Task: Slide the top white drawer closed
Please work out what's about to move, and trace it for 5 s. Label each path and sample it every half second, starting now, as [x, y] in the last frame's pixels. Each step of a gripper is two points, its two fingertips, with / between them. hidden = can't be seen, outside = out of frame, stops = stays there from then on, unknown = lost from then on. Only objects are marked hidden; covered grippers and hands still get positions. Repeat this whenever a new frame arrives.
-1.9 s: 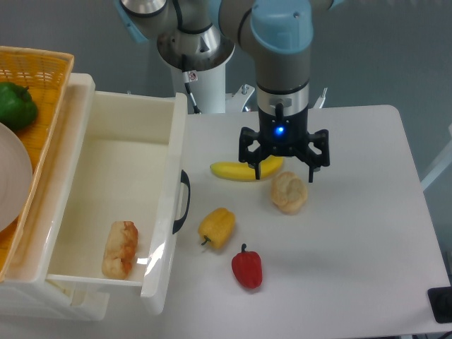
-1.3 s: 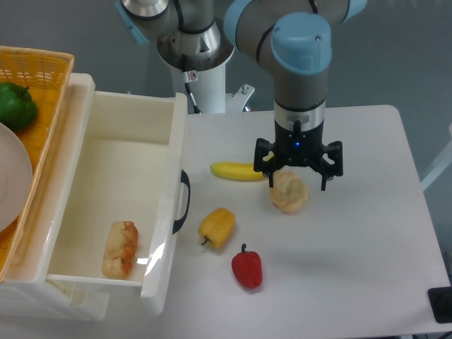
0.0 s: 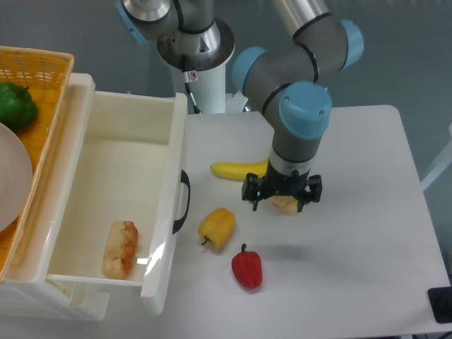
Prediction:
white drawer with black handle: [119, 196] [119, 196] [119, 196] [119, 196] [119, 196] [119, 196] [115, 195] [108, 194] [102, 193] [95, 192] [85, 191]
long bread loaf: [120, 249] [120, 249] [120, 249] [120, 249] [120, 249] [120, 249] [117, 248] [110, 247] [103, 247] [97, 246] [86, 246]
gripper: [298, 207]/[257, 207] [267, 221]/[227, 219] [253, 226]/[213, 225] [245, 228]/[205, 225] [243, 229]/[203, 226] [240, 229]/[200, 225] [235, 229]/[195, 225] [230, 229]/[189, 224] [223, 229]/[181, 223] [217, 228]/[175, 222] [208, 229]/[166, 222]

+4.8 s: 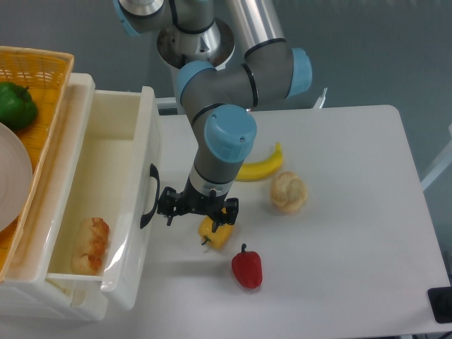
white drawer with black handle: [89, 191] [78, 191] [66, 191] [58, 190] [53, 190] [50, 190] [49, 190] [47, 190] stops
long bread loaf: [90, 246] [79, 245] [66, 245] [59, 244] [53, 244] [51, 244] [50, 244] hidden hidden hidden hidden
gripper: [212, 228]/[170, 222] [200, 228]/[158, 221] [187, 228]/[144, 221] [178, 229]/[135, 221] [174, 229]/[131, 220] [172, 228]/[129, 220] [171, 228]/[128, 220] [168, 228]/[125, 220] [166, 228]/[122, 219] [164, 227]/[120, 219] [169, 227]/[126, 219]

